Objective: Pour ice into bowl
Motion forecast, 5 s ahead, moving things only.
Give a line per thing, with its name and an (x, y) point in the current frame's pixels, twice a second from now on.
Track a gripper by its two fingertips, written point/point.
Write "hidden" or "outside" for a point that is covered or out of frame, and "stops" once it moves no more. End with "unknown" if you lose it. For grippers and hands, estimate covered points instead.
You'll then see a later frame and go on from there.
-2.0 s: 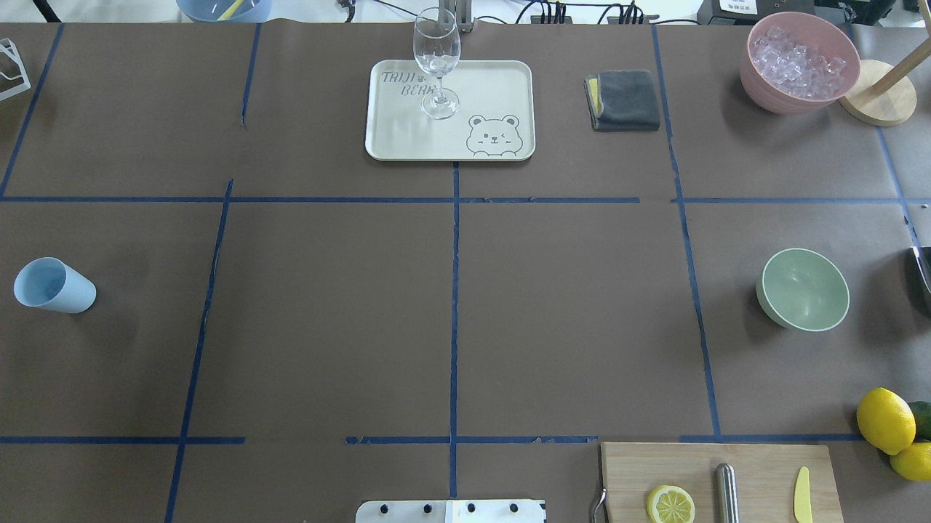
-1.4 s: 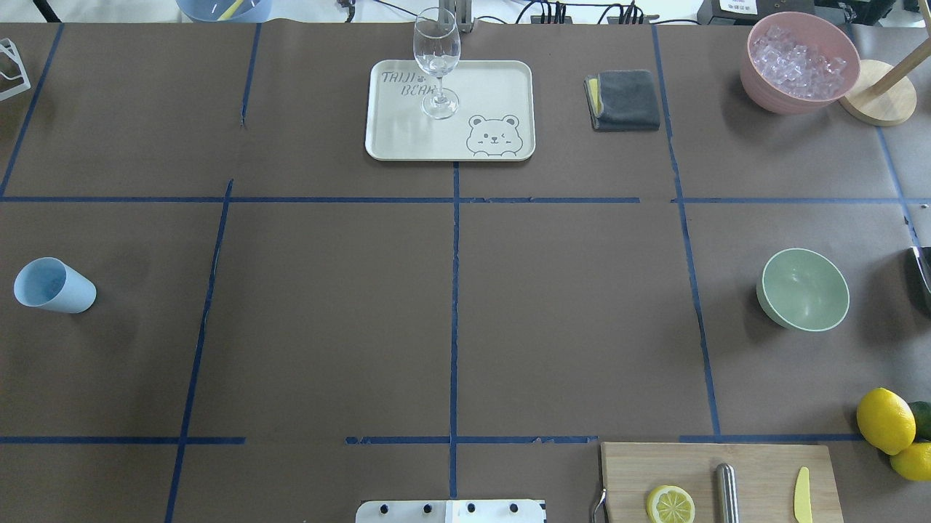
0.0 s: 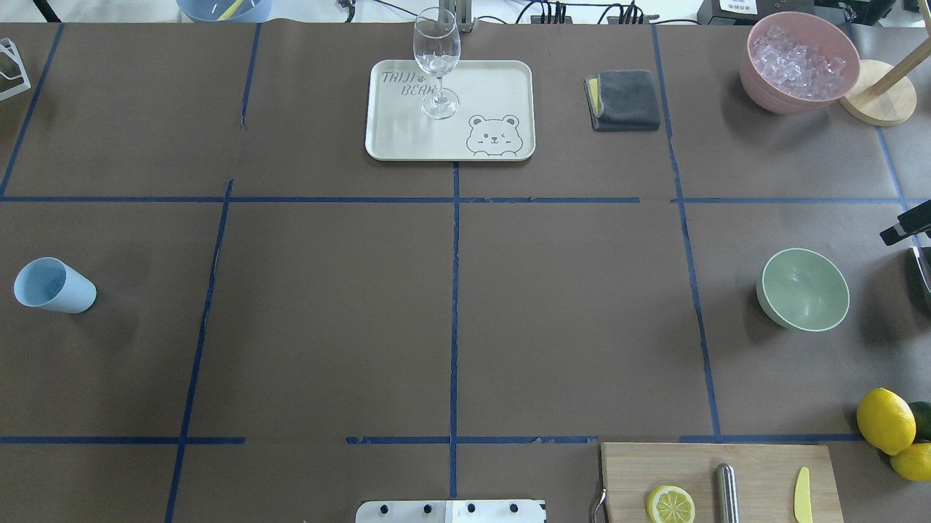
green bowl: (803, 289) (803, 289) (800, 288) (741, 272) (681, 256) (528, 258) (395, 263) (367, 277) (367, 287) (374, 294) (377, 298)
robot's right gripper: (884, 240)/(924, 234) (817, 266)/(863, 263) (799, 286)/(844, 287) (816, 296)/(822, 296) (756, 268)/(758, 268) (555, 273)/(557, 274) (404, 284)/(407, 285) (399, 299)/(401, 300) (414, 312)/(418, 314) (409, 288)/(447, 306) (493, 247)/(544, 275)

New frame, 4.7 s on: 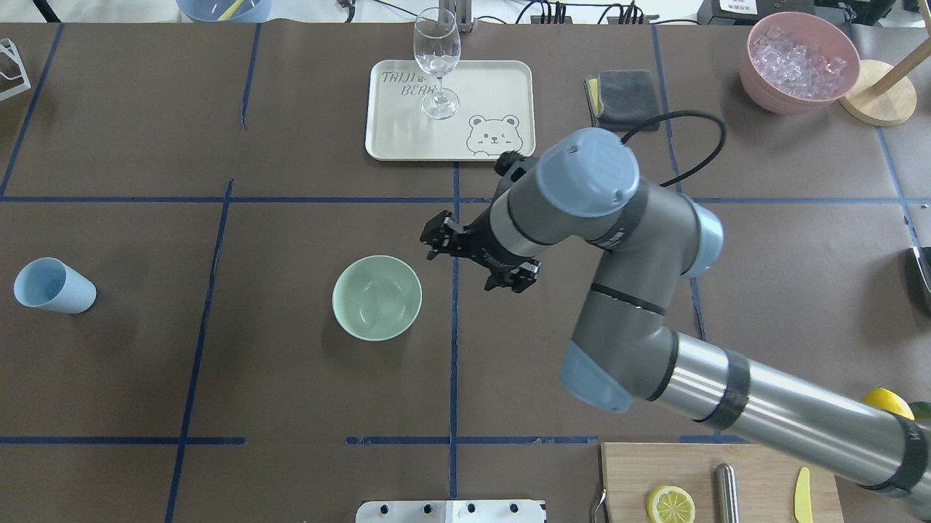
robot's left gripper: outside outside outside/(44, 232) outside/(18, 274) outside/(15, 302) outside/(25, 283) outside/(38, 283) outside/(51, 295) outside/(57, 300) (19, 294)/(76, 296) (29, 290)/(87, 292)
robot's right gripper: (435, 259)/(485, 285) (523, 247)/(574, 274) (530, 246)/(581, 273) (536, 249)/(586, 274) (534, 251)/(585, 276) (535, 246)/(585, 271) stops

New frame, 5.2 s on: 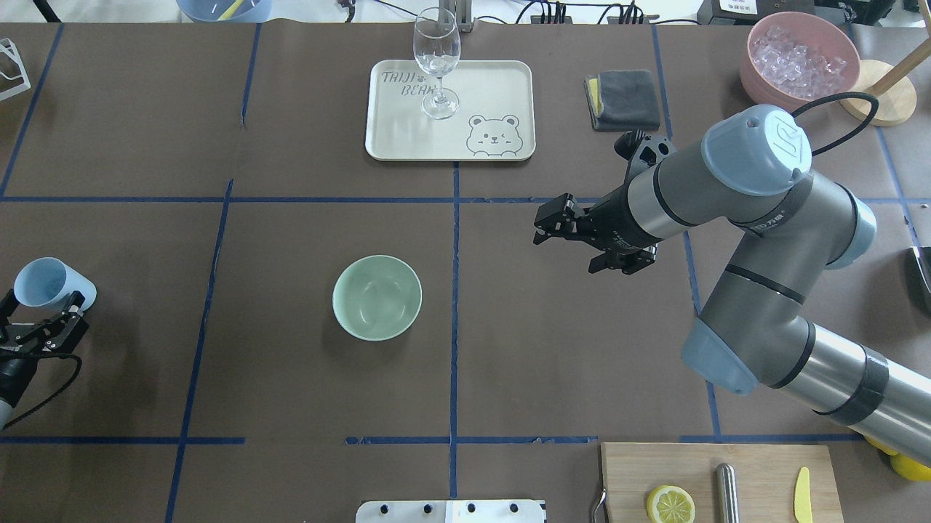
light blue cup: (55, 286) (57, 285) (54, 283) (52, 281) (51, 279) (68, 265) (122, 247) (188, 245) (240, 271) (291, 285) (308, 288)
ice cubes: hidden hidden hidden hidden hidden hidden hidden hidden (246, 279) (289, 288) hidden
robot's left gripper: (34, 290)/(92, 292) (42, 290)/(99, 291) (32, 279)/(90, 279) (35, 274)/(92, 273) (40, 271)/(94, 271) (59, 260)/(102, 260) (129, 232)/(172, 239) (207, 229)/(250, 244) (264, 264)/(302, 290) (289, 259)/(320, 289) (310, 253)/(322, 282)
robot's right gripper: (538, 240)/(588, 266) (537, 240)/(587, 266) (536, 240)/(586, 266) (536, 240)/(587, 266) (536, 240)/(587, 266) (536, 240)/(586, 266) (536, 240)/(586, 266) (539, 241)/(589, 267) (551, 244)/(600, 270) (562, 235)/(610, 262) (568, 237)/(616, 264)

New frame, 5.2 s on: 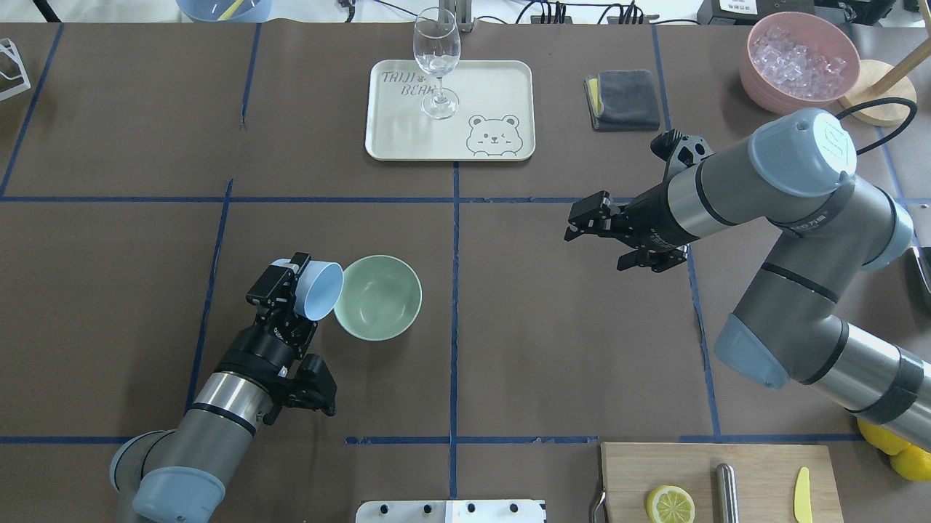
light blue cup: (310, 288) (321, 278) (328, 270) (324, 257) (318, 258) (301, 264) (265, 264) (208, 255) (129, 253) (44, 266) (42, 261)
robot's left gripper: (316, 254)/(323, 283) (341, 251)/(337, 277) (343, 235)/(327, 258) (343, 232)/(323, 255) (338, 228)/(321, 252) (304, 230)/(308, 260) (244, 242)/(279, 266) (176, 239)/(221, 248) (80, 253)/(123, 254) (34, 264)/(77, 265) (48, 247)/(91, 247)

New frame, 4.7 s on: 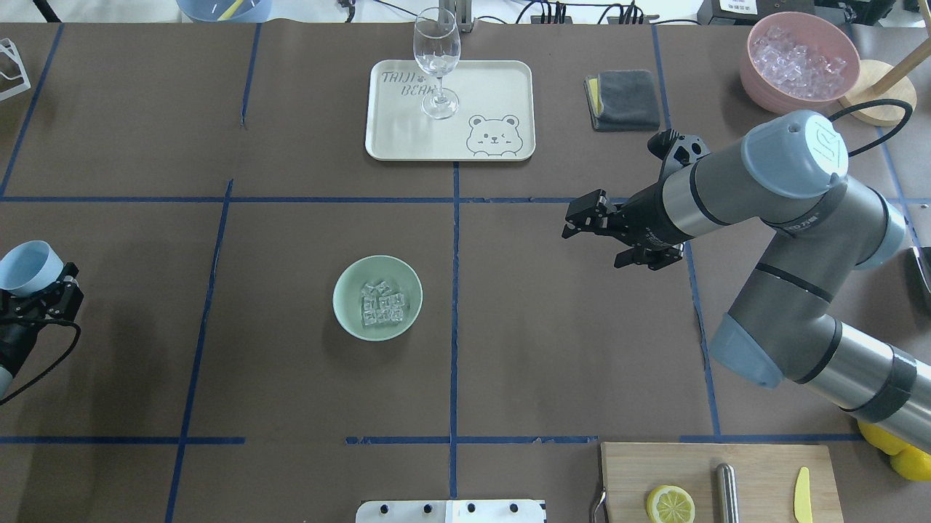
light blue cup: (32, 270) (51, 253) (65, 242) (64, 242) (60, 242) (60, 244) (66, 252) (68, 265) (67, 273) stops
robot's left gripper: (35, 259)/(79, 260) (57, 241)/(99, 240) (64, 238)/(105, 236) (65, 238)/(106, 236) (56, 236)/(98, 234) (57, 240)/(99, 238) (65, 248)/(106, 247) (58, 264)/(114, 264) (49, 298)/(101, 302) (32, 331)/(82, 347) outside/(39, 378)
robot's right gripper: (565, 233)/(613, 260) (563, 234)/(611, 261) (562, 234)/(610, 261) (560, 233)/(608, 260) (558, 232)/(606, 259) (558, 232)/(606, 260) (558, 233)/(606, 260) (558, 233)/(606, 260) (555, 232)/(603, 260) (553, 231)/(601, 258) (538, 241)/(587, 267)

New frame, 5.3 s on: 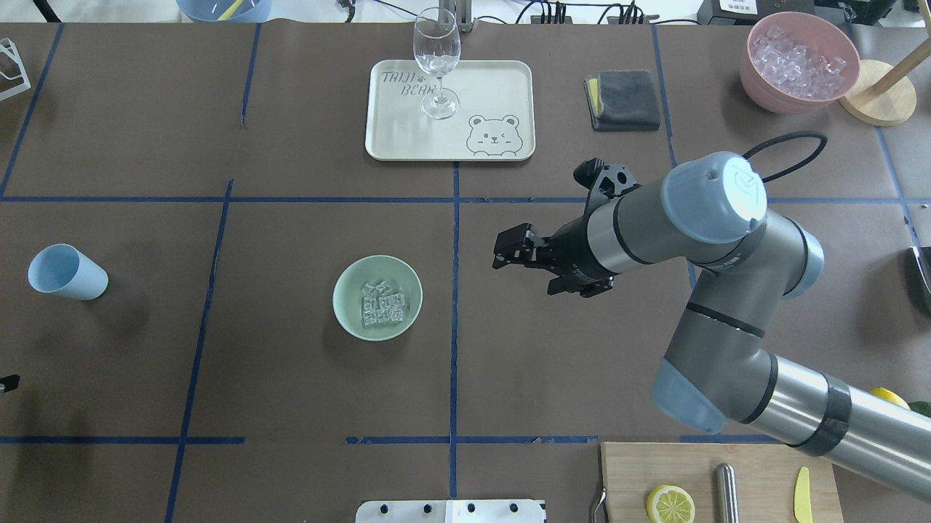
green bowl: (377, 298) (377, 298) (377, 298) (377, 298) (377, 298) (377, 298) (378, 296) (456, 273) (564, 276) (662, 288) (758, 302)
ice cubes: (383, 304) (383, 304) (383, 304) (383, 304) (383, 304) (383, 304) (382, 304) (451, 285) (548, 287) (644, 299) (740, 311)
robot's left gripper: outside/(21, 380) outside outside outside outside outside outside outside outside outside outside
robot's right gripper: (499, 263)/(549, 286) (424, 286)/(474, 310) (387, 289)/(440, 309) (379, 296)/(432, 304) (398, 311)/(446, 313) (414, 317)/(433, 317) (414, 298)/(418, 298) (500, 281)/(503, 282) (635, 286)/(638, 287) (786, 300)/(788, 300) (819, 303)/(822, 302)

